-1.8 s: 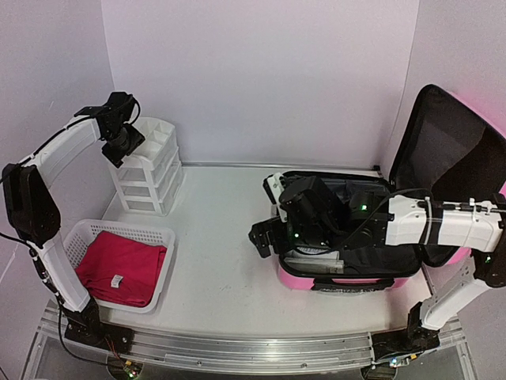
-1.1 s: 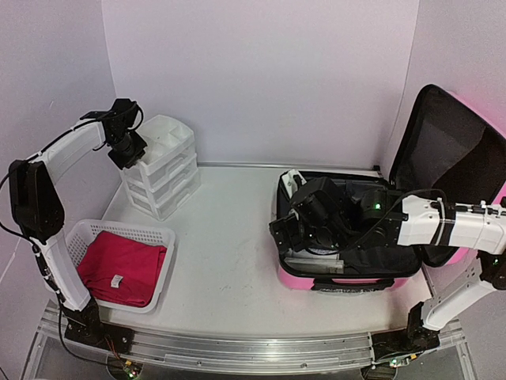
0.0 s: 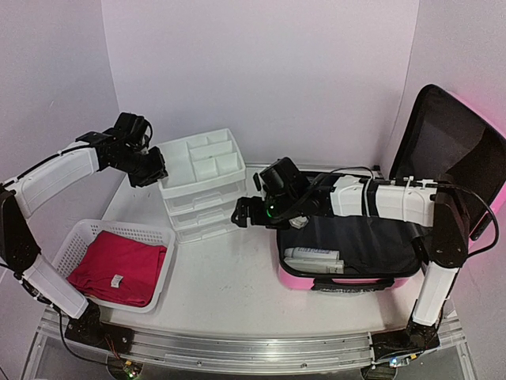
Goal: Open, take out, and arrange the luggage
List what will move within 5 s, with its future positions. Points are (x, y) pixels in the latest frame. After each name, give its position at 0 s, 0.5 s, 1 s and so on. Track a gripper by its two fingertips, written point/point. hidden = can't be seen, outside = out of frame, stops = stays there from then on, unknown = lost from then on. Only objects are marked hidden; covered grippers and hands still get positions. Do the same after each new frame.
white drawer organizer: (203, 185) (214, 194) (216, 187) (221, 184) (224, 185) (225, 188) (225, 188) (225, 188) (224, 188) (218, 184) (201, 169)
clear plastic drawer: (205, 186) (212, 199) (214, 188) (219, 183) (218, 185) (212, 189) (211, 189) (211, 189) (209, 191) (204, 190) (197, 174)
clear plastic drawer: (206, 203) (213, 216) (217, 204) (224, 199) (224, 201) (219, 206) (218, 206) (218, 206) (213, 209) (204, 210) (197, 192)
clear plastic drawer: (208, 220) (214, 231) (219, 220) (228, 215) (230, 217) (227, 221) (224, 223) (222, 224) (220, 225) (213, 223) (200, 210)
robot's left gripper: (163, 177)/(167, 174) (176, 168)/(179, 168) (183, 152)/(185, 153) (193, 147)/(194, 148) (195, 147)/(196, 148) (200, 146)/(201, 147) (199, 146)/(199, 147) (198, 147)/(198, 148) (198, 146)/(199, 147) (185, 148)/(186, 149) (165, 145)/(168, 144)
robot's right gripper: (234, 218)/(263, 221) (267, 191)/(295, 198) (274, 177)/(298, 188) (267, 158)/(280, 172) (251, 168)/(260, 181) (238, 178)/(248, 194) (264, 158)/(277, 177) (244, 174)/(258, 192) (242, 175)/(254, 197) (275, 132)/(285, 156) (288, 174)/(308, 192)

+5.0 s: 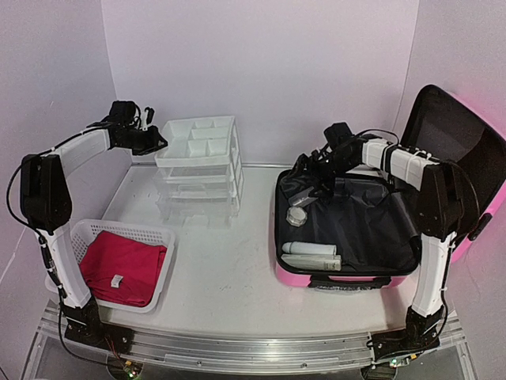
white drawer organizer: (200, 168) (208, 175) (208, 175) (208, 175) (204, 163) (201, 171) (198, 180) (197, 185) stops
clear plastic drawer: (196, 173) (209, 178) (210, 178) (210, 178) (223, 167) (226, 170) (228, 173) (229, 177) (230, 179) stops
clear plastic drawer: (197, 191) (211, 196) (211, 196) (211, 196) (229, 182) (231, 186) (233, 191) (234, 195) stops
clear plastic drawer: (198, 209) (213, 214) (213, 214) (213, 214) (223, 193) (221, 200) (219, 208) (218, 214) stops
robot's left gripper: (165, 145)/(167, 144) (164, 160)/(174, 155) (152, 128)/(176, 126) (167, 131)/(183, 133) (167, 142)/(172, 142) (164, 150)/(171, 148) (164, 163)/(170, 162) (167, 168)/(173, 167) stops
robot's right gripper: (289, 178)/(310, 195) (289, 194)/(315, 204) (285, 197)/(313, 202) (294, 201)/(323, 204) (294, 199)/(323, 202) (286, 206)/(315, 209) (292, 209)/(321, 212) (300, 195)/(320, 209) (300, 188)/(316, 202) (304, 190)/(315, 201) (310, 185)/(320, 195)

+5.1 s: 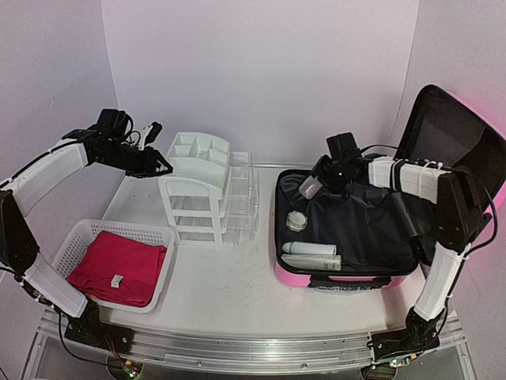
clear plastic drawer: (231, 181) (231, 181) (235, 183) (238, 184) (239, 184) (223, 185) (204, 185) stops
small translucent bottle: (311, 186) (258, 174) (239, 181) (241, 188) (241, 190) hidden hidden hidden hidden hidden hidden
small round jar: (296, 221) (296, 221) (296, 221) (296, 221) (296, 221) (296, 221) (296, 221) (296, 221) (296, 219) (296, 211) (296, 203)
robot's right gripper: (312, 173)/(324, 182) (250, 146)/(262, 152) (231, 172)/(247, 175) (231, 161)/(255, 163) (268, 177)/(288, 178) (251, 187)/(274, 190) (228, 188)/(256, 191) (240, 190)/(270, 189) (296, 200)/(324, 203) (287, 222)/(310, 224) (288, 222)/(307, 223)

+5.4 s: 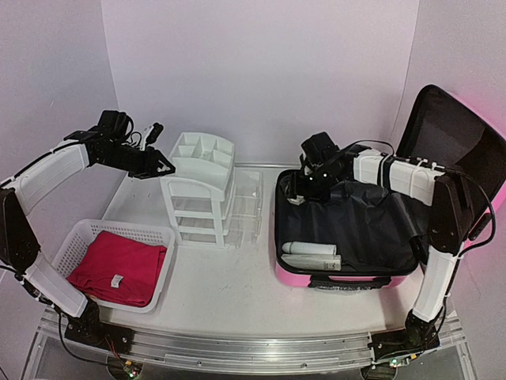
clear plastic drawer: (242, 201) (242, 201) (243, 202) (243, 202) (243, 202) (237, 202) (221, 202) (207, 202) stops
clear plastic drawer: (221, 219) (221, 219) (221, 219) (221, 219) (221, 219) (221, 219) (221, 219) (222, 219) (229, 219) (240, 219) (240, 219)
small round jar: (296, 196) hidden hidden (246, 211) (246, 211) (241, 210) (226, 209) (213, 208) stops
robot's right gripper: (286, 196)/(305, 199) (235, 198)/(254, 196) (237, 202)/(259, 200) (258, 198)/(279, 195) (271, 196)/(280, 195) (262, 203)/(269, 203) (233, 207)/(248, 210) (236, 211)/(252, 213) (248, 221)/(258, 221) (262, 217)/(271, 216) (251, 214)/(275, 208)

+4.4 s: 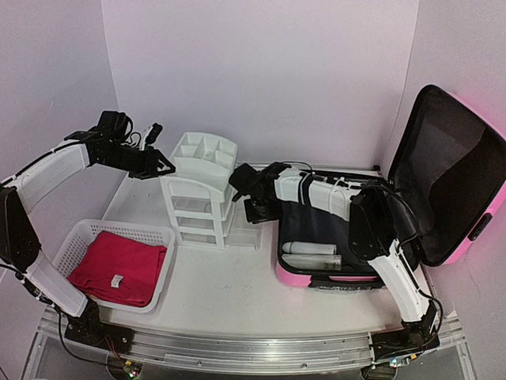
white spray bottle: (309, 249) (309, 249) (309, 249) (309, 249) (311, 246) (317, 239) (310, 236) (299, 231) (302, 229) (296, 217) (260, 190)
robot's right gripper: (262, 217)/(271, 216) (249, 217)/(271, 213) (304, 213)/(330, 201) (307, 252)/(322, 240) (313, 253)/(324, 243) (317, 232)/(326, 225) (308, 236)/(323, 227) (295, 240)/(310, 229) (293, 238)/(308, 233) (304, 212)/(316, 211) (253, 186)/(264, 190)

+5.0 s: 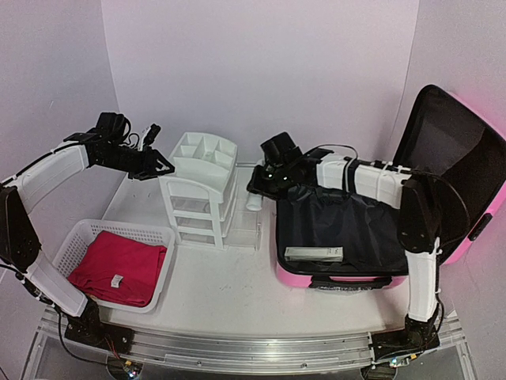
white spray bottle: (257, 188) (244, 209) (238, 219) (238, 219) (244, 220) (250, 220) stops
long white box: (314, 254) (314, 254) (314, 254) (314, 254) (314, 254) (314, 254) (316, 250) (317, 229) (287, 202) (248, 203) (246, 206)
robot's right gripper: (249, 188)/(260, 192) (237, 207)/(250, 211) (232, 204)/(254, 208) (282, 206)/(307, 188) (321, 260)/(333, 238) (319, 267)/(326, 250) (322, 256)/(325, 248) (325, 233)/(330, 228) (285, 201)/(293, 202) (237, 206)/(246, 210) (233, 209)/(250, 217)

